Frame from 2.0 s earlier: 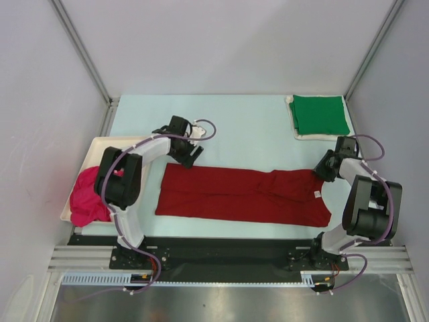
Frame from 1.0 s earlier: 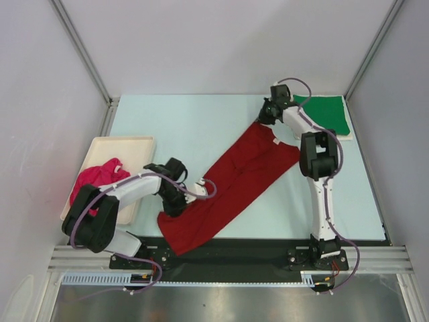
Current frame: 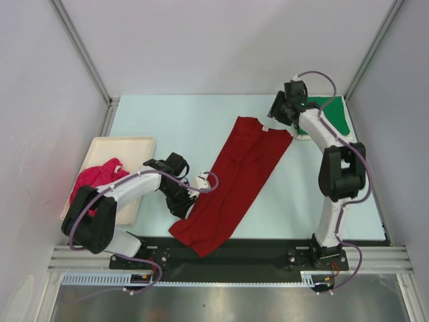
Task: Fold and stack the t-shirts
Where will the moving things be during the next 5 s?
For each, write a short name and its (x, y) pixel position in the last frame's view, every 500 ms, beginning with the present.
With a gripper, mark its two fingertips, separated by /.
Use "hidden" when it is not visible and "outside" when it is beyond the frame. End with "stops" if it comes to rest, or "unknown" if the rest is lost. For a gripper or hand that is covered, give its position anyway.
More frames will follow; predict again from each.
dark red t-shirt: (232, 183) (232, 182) (238, 173) (241, 168) (241, 167) (241, 167) (237, 169) (238, 154) (239, 148) stops
robot's left gripper: (183, 213)/(184, 218) (181, 210)/(184, 218) (185, 204)/(188, 212) (204, 204)/(204, 215) (211, 219)/(207, 231) (212, 224)/(212, 225) (210, 234)/(210, 234) (214, 171)/(214, 171) (216, 149)/(216, 149) (208, 126)/(213, 132) (215, 178)/(215, 190)
robot's right gripper: (270, 116)/(280, 120) (284, 143)/(288, 145) (271, 117)/(271, 117) (267, 113)/(274, 119) (266, 181)/(275, 184) (260, 227)/(269, 229) (262, 227)/(262, 227) (264, 169)/(264, 169) (261, 153)/(261, 153) (272, 136)/(278, 140) (261, 180)/(273, 183)

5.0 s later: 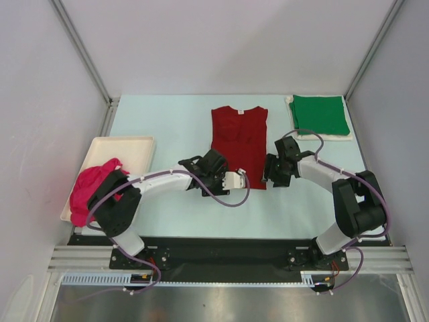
dark red t-shirt: (239, 148) (239, 148) (238, 155) (236, 177) (237, 169) (237, 164) (236, 164) (236, 164) (235, 163) (259, 137) (285, 120)
robot's left gripper: (213, 179)/(214, 191) (216, 185)/(216, 190) (210, 191)/(210, 191) (200, 200)/(200, 200) (209, 148)/(209, 148) (210, 141)/(210, 142) (195, 138)/(201, 145) (207, 169)/(211, 175) (202, 162)/(210, 174) (171, 140)/(187, 156) (169, 139)/(184, 155)
robot's right gripper: (261, 181)/(273, 185) (261, 186)/(263, 187) (262, 191)/(262, 191) (268, 205)/(268, 205) (269, 156)/(269, 156) (265, 146)/(266, 147) (262, 154)/(276, 160) (255, 159)/(264, 164) (257, 160)/(257, 160) (277, 117)/(277, 117) (305, 94)/(305, 94)

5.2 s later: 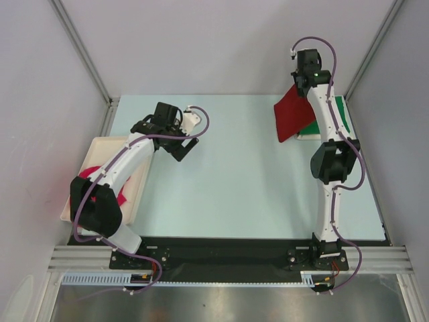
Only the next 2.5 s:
dark red t-shirt: (296, 113) (313, 107) (315, 114) stops
robot's left gripper: (168, 139)/(184, 155) (166, 139)/(182, 155) (164, 140)/(180, 156) (159, 145)/(175, 160) (147, 164)/(165, 177) (148, 169)/(167, 181)
robot's right gripper: (309, 92)/(309, 92) (332, 88)/(332, 88) (332, 102)/(352, 100) (336, 103)/(359, 106) (306, 145)/(327, 154) (299, 164)/(319, 174)

